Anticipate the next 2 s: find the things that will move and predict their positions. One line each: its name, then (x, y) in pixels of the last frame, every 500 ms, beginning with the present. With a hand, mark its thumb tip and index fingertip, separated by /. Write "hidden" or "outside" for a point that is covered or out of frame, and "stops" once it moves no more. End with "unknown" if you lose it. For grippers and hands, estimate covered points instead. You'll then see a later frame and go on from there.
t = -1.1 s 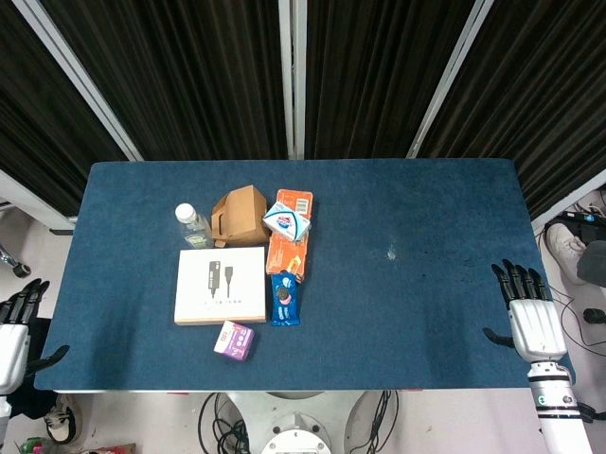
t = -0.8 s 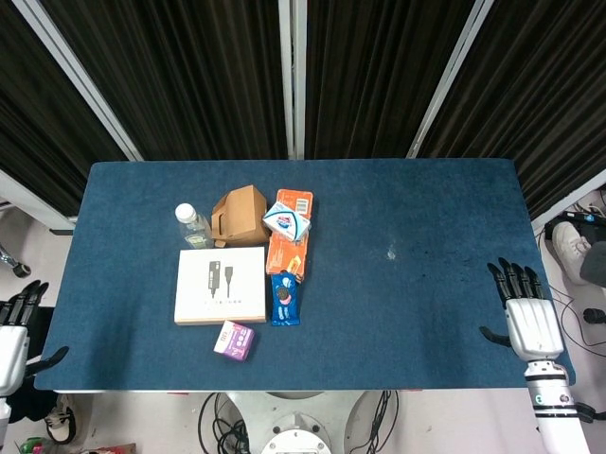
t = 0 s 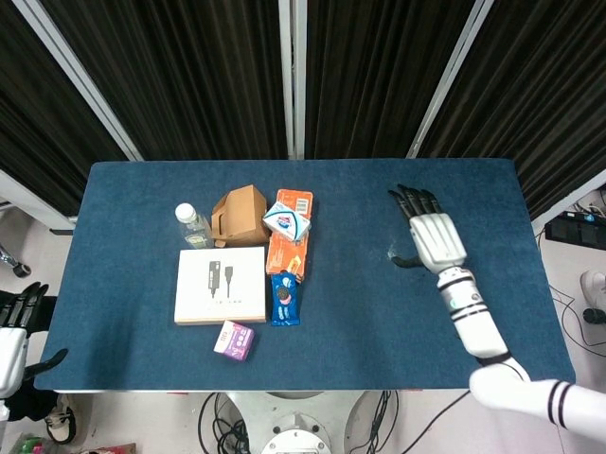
left robot hand: (66, 350)/(47, 285) (65, 354)/(47, 288) (60, 356)/(42, 290) (55, 357)/(36, 293) (54, 358)/(34, 294)
right robot hand: (392, 258)/(389, 191) (300, 244)/(296, 181) (283, 245)/(282, 184) (281, 245)/(280, 190) (282, 236)/(280, 192)

